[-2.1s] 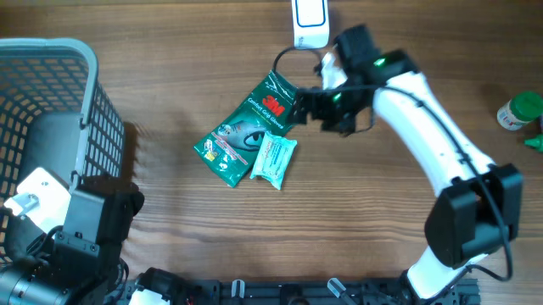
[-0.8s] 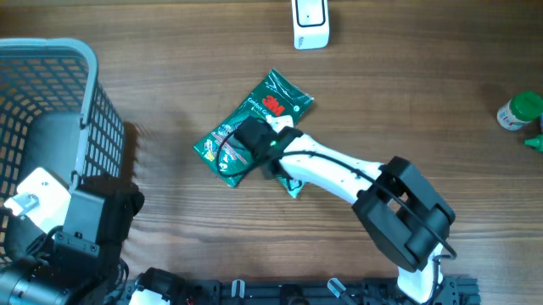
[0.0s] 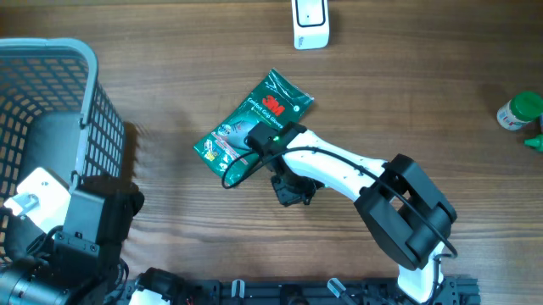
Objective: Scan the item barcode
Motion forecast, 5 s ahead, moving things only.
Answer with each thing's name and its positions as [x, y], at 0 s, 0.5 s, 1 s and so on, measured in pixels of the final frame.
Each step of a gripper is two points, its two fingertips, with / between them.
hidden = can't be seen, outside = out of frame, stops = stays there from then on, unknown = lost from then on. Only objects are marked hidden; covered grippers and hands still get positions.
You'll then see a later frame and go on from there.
small teal wipes packet: hidden [304, 175] [291, 175] [280, 137] [309, 131] [345, 136] [333, 142] [304, 155] [311, 125] [318, 96] hidden
robot's right gripper: [302, 198]/[303, 198] [285, 175]/[301, 166] [282, 174]/[283, 174] [284, 125]/[284, 126] [308, 130]/[309, 131] [316, 117]/[354, 117] [334, 134]/[348, 133] [302, 149]/[302, 149] [305, 131]/[305, 132] [316, 93]/[317, 93] [302, 1]/outside

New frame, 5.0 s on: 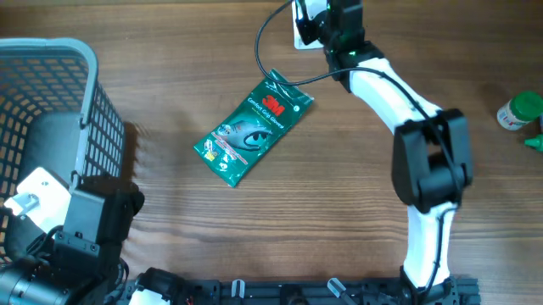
small teal wipes packet: hidden [297, 1] hidden hidden hidden [529, 90] stops
green 3M gloves package: [254, 128] [254, 128] [254, 128] [254, 128] [254, 128] [274, 130] [304, 134] [300, 136] [281, 139] [266, 134] [273, 122]
robot's right gripper: [302, 1]/outside [317, 12]/[318, 12] outside outside [270, 96]/[299, 106] [211, 137]/[219, 133] [255, 134]/[292, 123] [278, 128]/[314, 136] [267, 143]/[268, 143] [253, 136]/[253, 136] [258, 125]/[259, 126]

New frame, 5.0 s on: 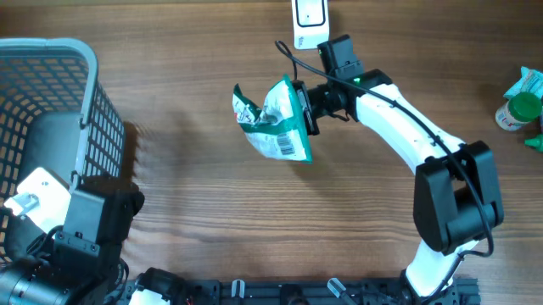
green 3M gloves package: [273, 122] [321, 110] [331, 30] [353, 18] [423, 61] [503, 114] [522, 168] [512, 195] stops
robot's right gripper: [258, 125]/[259, 126] [328, 105]/[329, 106] [359, 26]/[360, 27] outside outside outside [541, 176]/outside outside [468, 103]/[509, 129] [430, 131]/[477, 131] [407, 151]/[441, 149]

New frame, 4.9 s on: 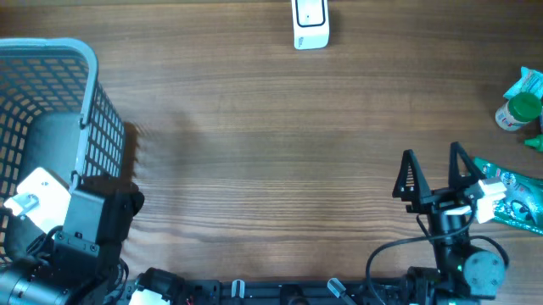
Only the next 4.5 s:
robot's left gripper: [59, 228]/[107, 185] [59, 228]/[107, 185] [59, 228]/[107, 185] [59, 228]/[107, 185] [64, 226]/[108, 183] [130, 155]/[175, 157] [159, 159]/[202, 165] [155, 160]/[198, 164] stops
robot's right gripper: [409, 153]/[452, 146] [413, 151]/[435, 162] [399, 156]/[445, 157] stops

